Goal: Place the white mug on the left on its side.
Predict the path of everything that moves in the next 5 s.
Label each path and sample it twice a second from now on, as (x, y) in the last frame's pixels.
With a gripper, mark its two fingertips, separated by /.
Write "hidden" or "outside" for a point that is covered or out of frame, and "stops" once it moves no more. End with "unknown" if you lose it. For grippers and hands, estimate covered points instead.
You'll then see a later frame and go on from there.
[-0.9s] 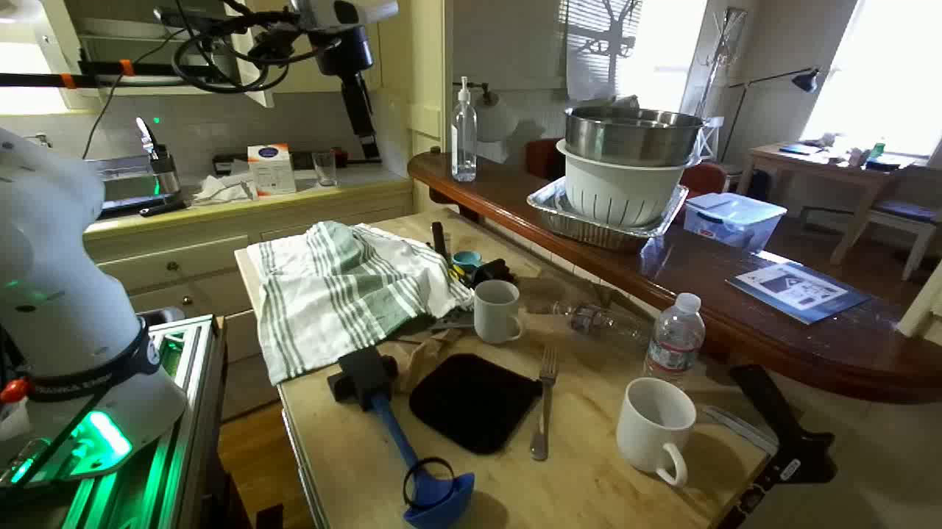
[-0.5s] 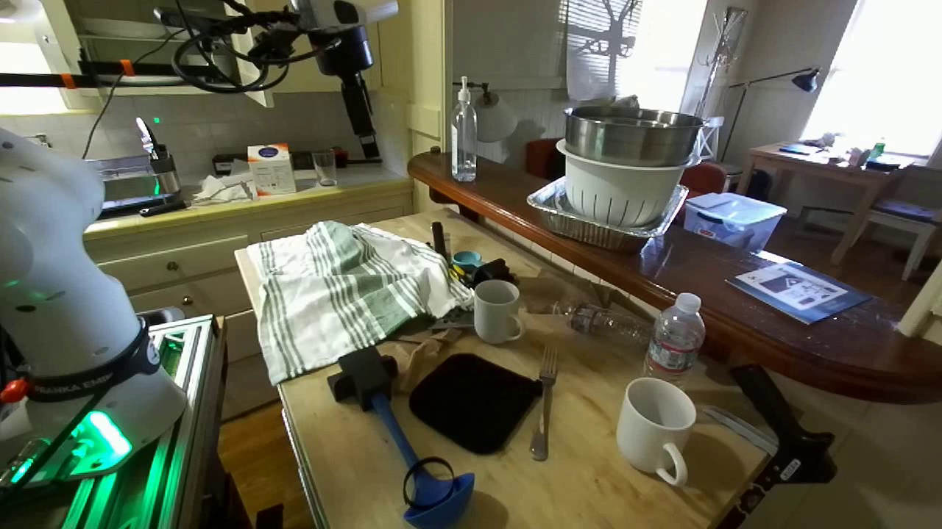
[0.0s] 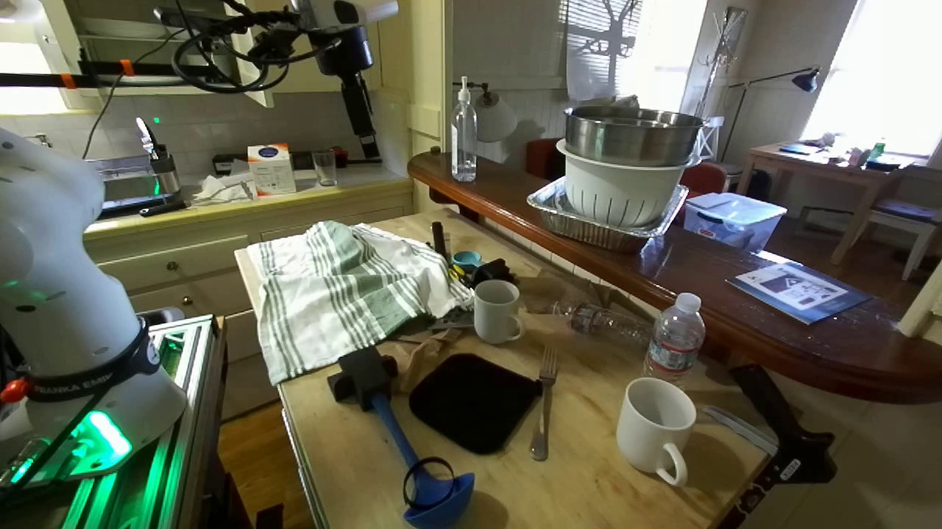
gripper: (374, 158)/(370, 138) (387, 184)/(390, 156) (442, 238)/(458, 206) (463, 244)/(483, 214) (505, 274)/(531, 242) (506, 336)/(543, 311) (498, 336)/(537, 316) (500, 335)/(536, 318) (509, 339)/(535, 327) (520, 340)/(531, 334) (523, 339)/(530, 336)

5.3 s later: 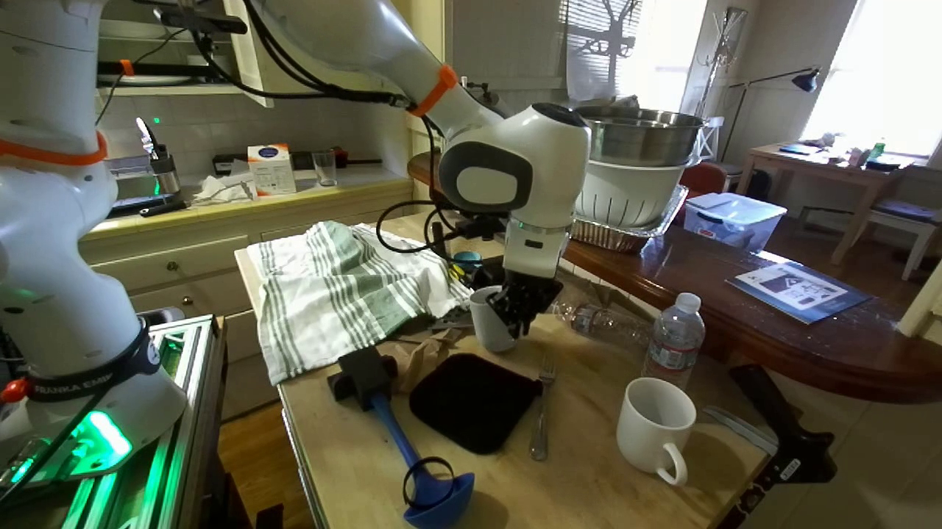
gripper: (513, 337)/(520, 334) (509, 331)/(517, 329) (504, 317)/(511, 315) (503, 311)/(510, 308) (512, 307)/(518, 304) (513, 304)/(519, 301) (508, 303)/(513, 300) (497, 315)/(511, 305) (492, 315)/(521, 295) (499, 297)/(530, 275) (493, 286)/(526, 265)

